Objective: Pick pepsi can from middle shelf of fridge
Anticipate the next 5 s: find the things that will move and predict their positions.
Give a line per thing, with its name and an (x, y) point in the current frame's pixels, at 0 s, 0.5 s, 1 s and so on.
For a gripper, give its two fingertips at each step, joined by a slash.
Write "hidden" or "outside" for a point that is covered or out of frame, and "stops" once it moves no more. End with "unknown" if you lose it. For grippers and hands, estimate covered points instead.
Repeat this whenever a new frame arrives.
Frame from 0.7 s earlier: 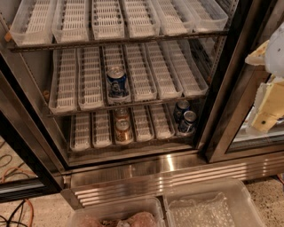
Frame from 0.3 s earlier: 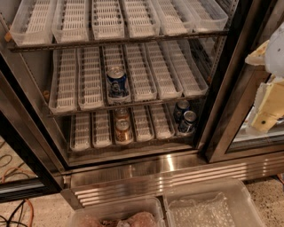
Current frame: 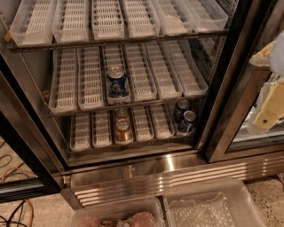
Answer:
robot gripper: (252, 132)/(250, 61) (230, 148)/(243, 91) (198, 155)/(219, 112) (195, 152)/(217, 111) (181, 143)/(206, 108) (162, 133)/(190, 102) (142, 123)/(173, 90) (136, 120)/(167, 87) (124, 117)/(156, 83) (114, 112)/(146, 79) (113, 105)/(147, 76)

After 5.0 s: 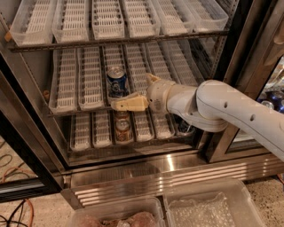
blue pepsi can: (117, 84) (117, 84) (117, 84) (117, 84) (117, 84) (117, 84) (117, 85) (116, 85) (115, 83) (114, 74) (111, 74)
robot gripper: (113, 105)/(147, 76) (109, 105)/(143, 76) (106, 105)/(138, 77) (103, 106)/(135, 77) (100, 107)/(133, 78) (98, 104)/(131, 77) (101, 98)/(125, 80) (105, 93)/(124, 80) (105, 90)/(124, 78) (104, 83)/(123, 71) (101, 84)/(118, 68)

